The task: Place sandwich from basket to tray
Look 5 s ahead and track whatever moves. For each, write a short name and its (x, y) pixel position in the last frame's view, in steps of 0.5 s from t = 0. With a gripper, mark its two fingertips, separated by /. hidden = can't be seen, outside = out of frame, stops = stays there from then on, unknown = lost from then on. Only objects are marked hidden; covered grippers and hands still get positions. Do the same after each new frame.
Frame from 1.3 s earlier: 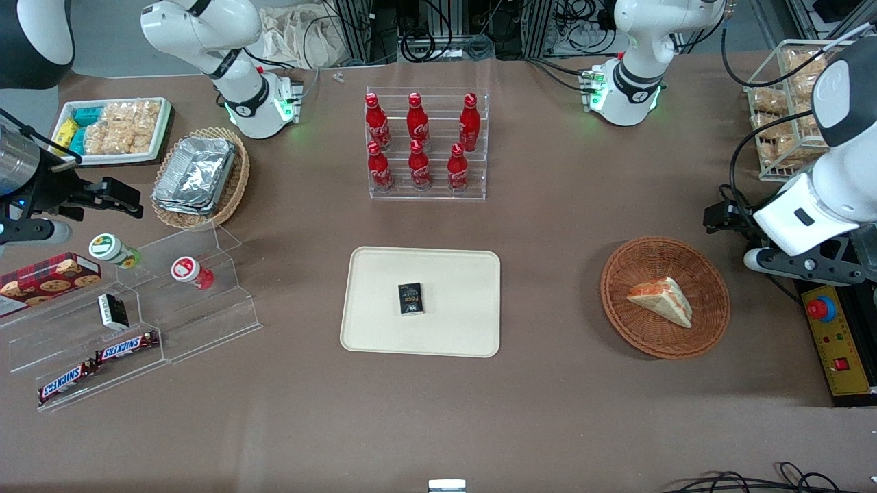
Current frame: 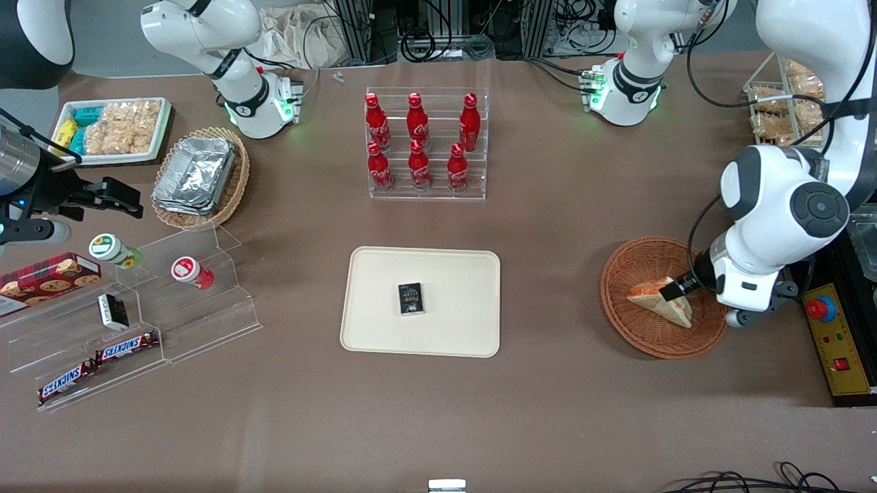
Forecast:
triangular wrapped sandwich: (662, 300) (662, 300) (662, 300) (662, 301) (663, 303) (634, 279) hidden hidden hidden hidden hidden
gripper: (670, 300)/(703, 279) (683, 310)/(702, 279) (674, 308)/(690, 276) (665, 306)/(680, 278) (673, 309)/(678, 297) (674, 277)/(681, 271) (535, 254)/(544, 253) (470, 256)/(478, 256) (472, 281)/(480, 281) (473, 297)/(487, 297) (475, 306)/(516, 303)

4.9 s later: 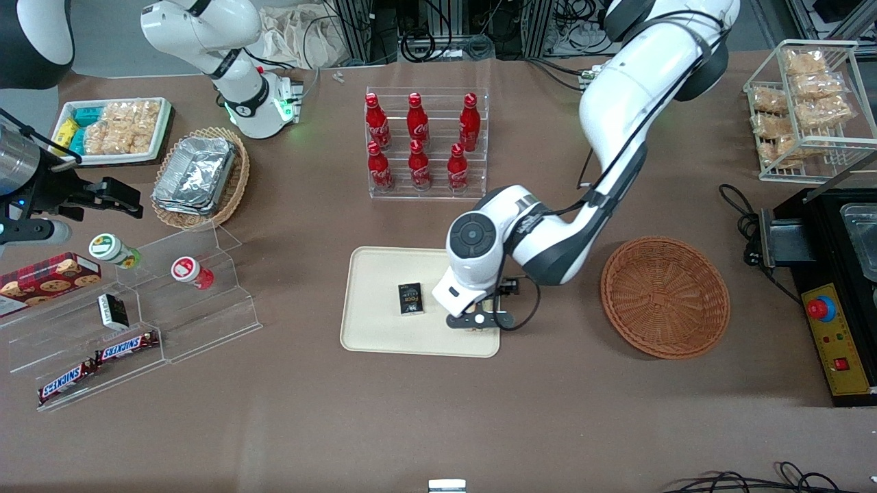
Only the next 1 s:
gripper: (466, 302)/(502, 301) (538, 299)/(585, 293) (620, 265)/(671, 265)

